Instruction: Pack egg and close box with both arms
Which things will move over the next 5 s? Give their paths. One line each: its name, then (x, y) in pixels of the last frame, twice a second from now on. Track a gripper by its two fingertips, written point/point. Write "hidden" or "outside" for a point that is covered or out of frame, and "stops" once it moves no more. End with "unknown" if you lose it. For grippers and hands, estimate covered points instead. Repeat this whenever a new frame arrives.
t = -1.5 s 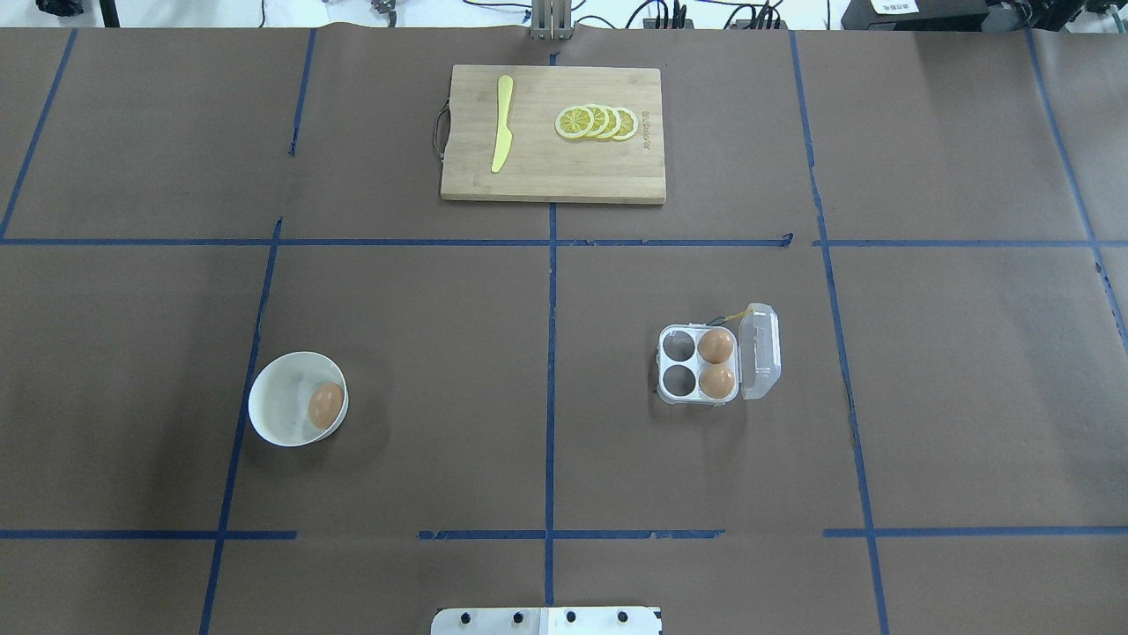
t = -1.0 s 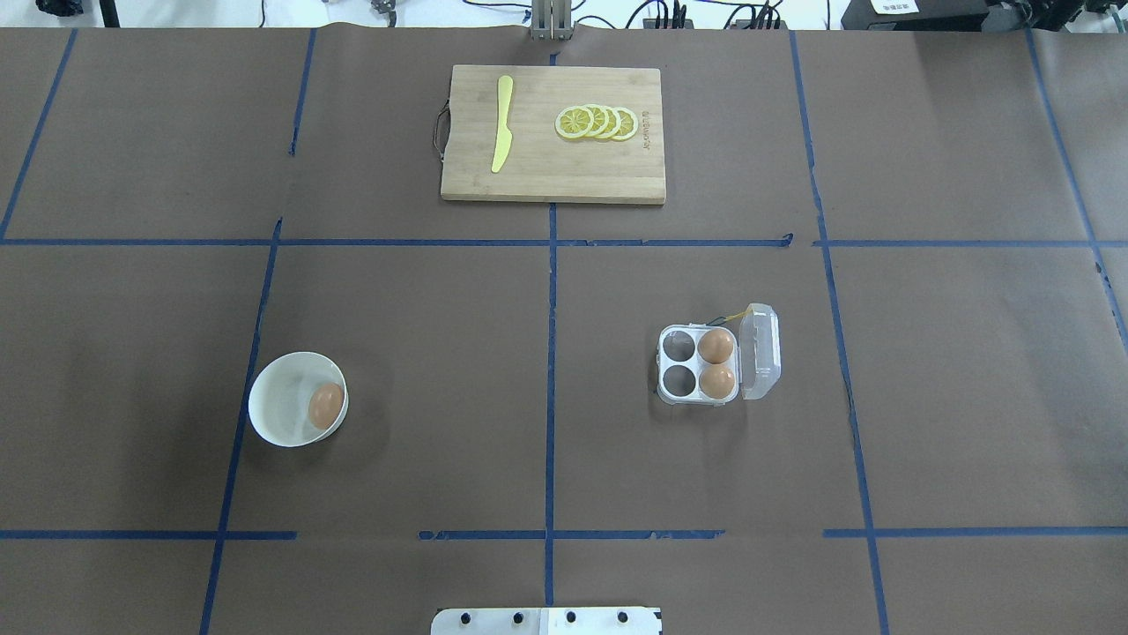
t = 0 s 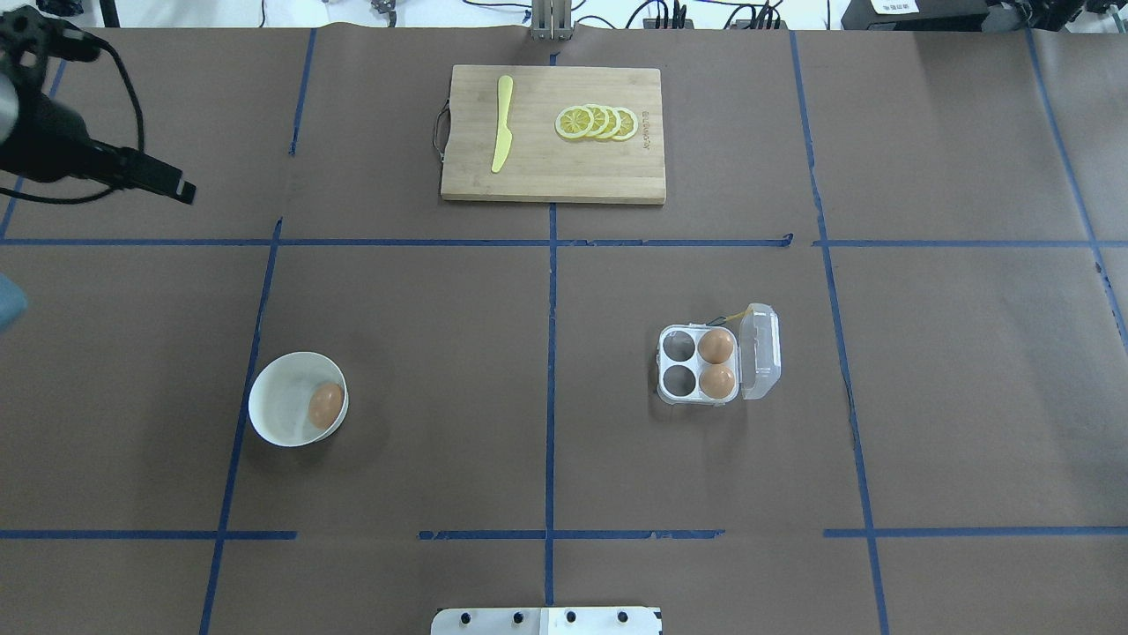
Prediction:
brown egg: (324, 404) (324, 404) (324, 404) (324, 405) (322, 410) (320, 417) (318, 422) (317, 418) (333, 397) (383, 357) (433, 317)
robot's left gripper: (124, 181)/(186, 195) (231, 317)/(295, 309) (268, 374)/(329, 364) (273, 394)/(333, 384) (282, 411)/(341, 403) (285, 416)/(342, 409) (290, 418)/(343, 412) (294, 417)/(341, 411) (301, 411)/(334, 407) (282, 372)/(316, 366) (394, 317)/(428, 306)

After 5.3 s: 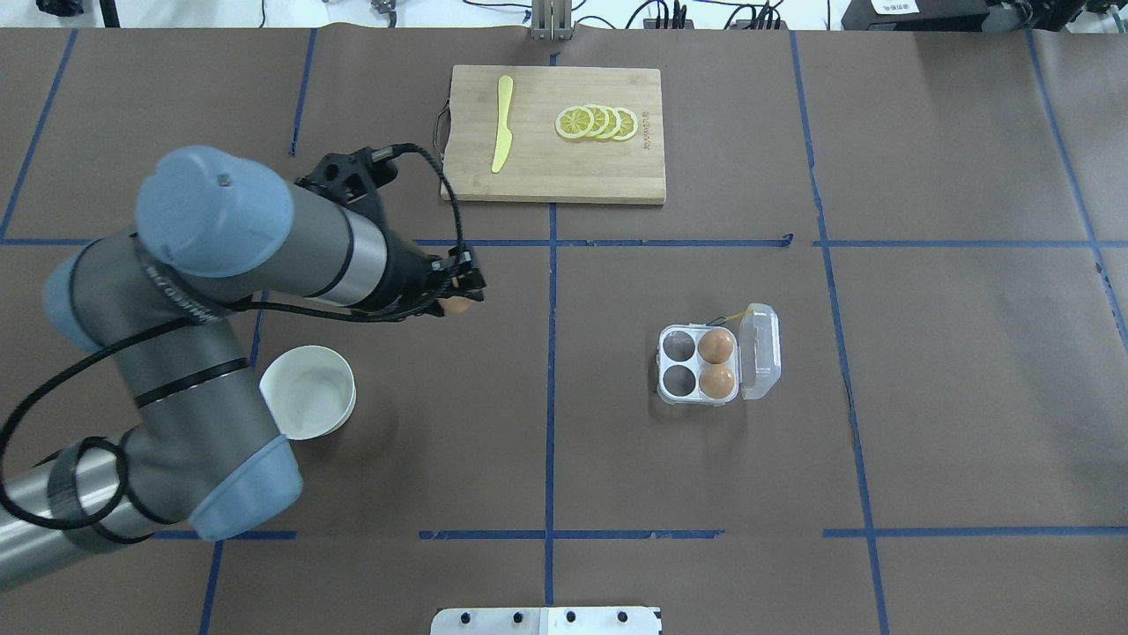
brown egg: (453, 302) (632, 316) (673, 335) hidden hidden (679, 342) stops
robot's left gripper: (518, 301)/(551, 286) (645, 350)/(676, 338) (670, 362)/(701, 352) (655, 359)/(716, 342) (576, 321)/(644, 308) (435, 234)/(508, 224) (335, 135)/(411, 126) (285, 117)/(362, 111) (249, 129)/(325, 130) (154, 130)/(228, 144) outside/(70, 146)
robot's right gripper: outside outside outside outside (1117, 206)/outside (949, 261)/(983, 270) (861, 339)/(861, 339) (712, 353)/(712, 353) (613, 336)/(614, 336) (612, 265)/(670, 279) (786, 199)/(861, 200)

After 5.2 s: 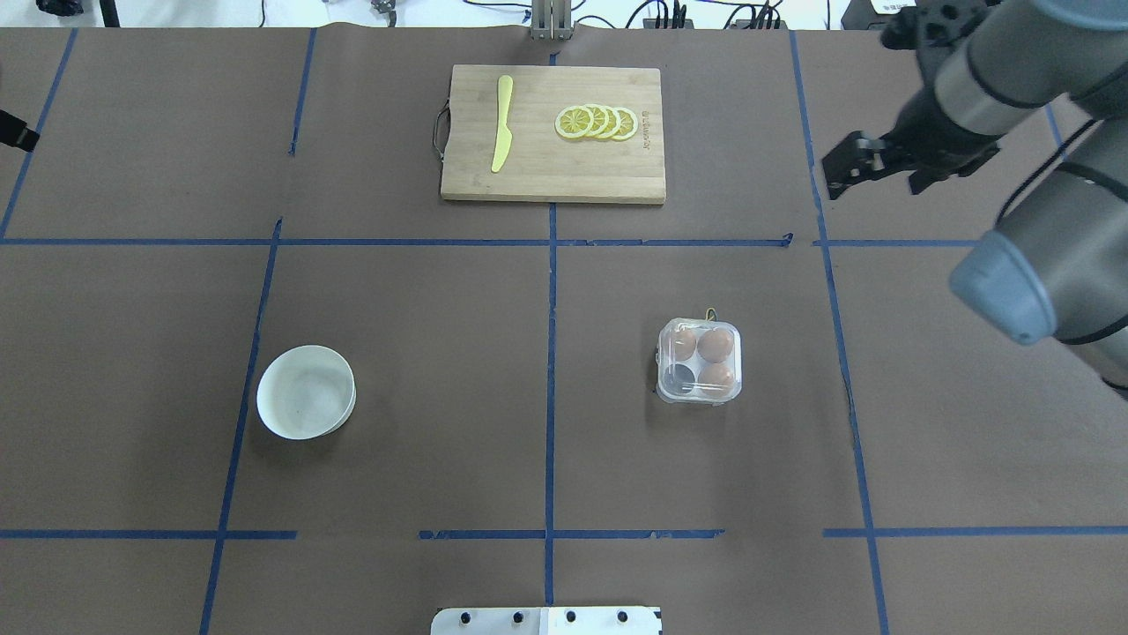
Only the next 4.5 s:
robot's right gripper: (892, 193)/(967, 183) outside outside outside outside outside outside stops

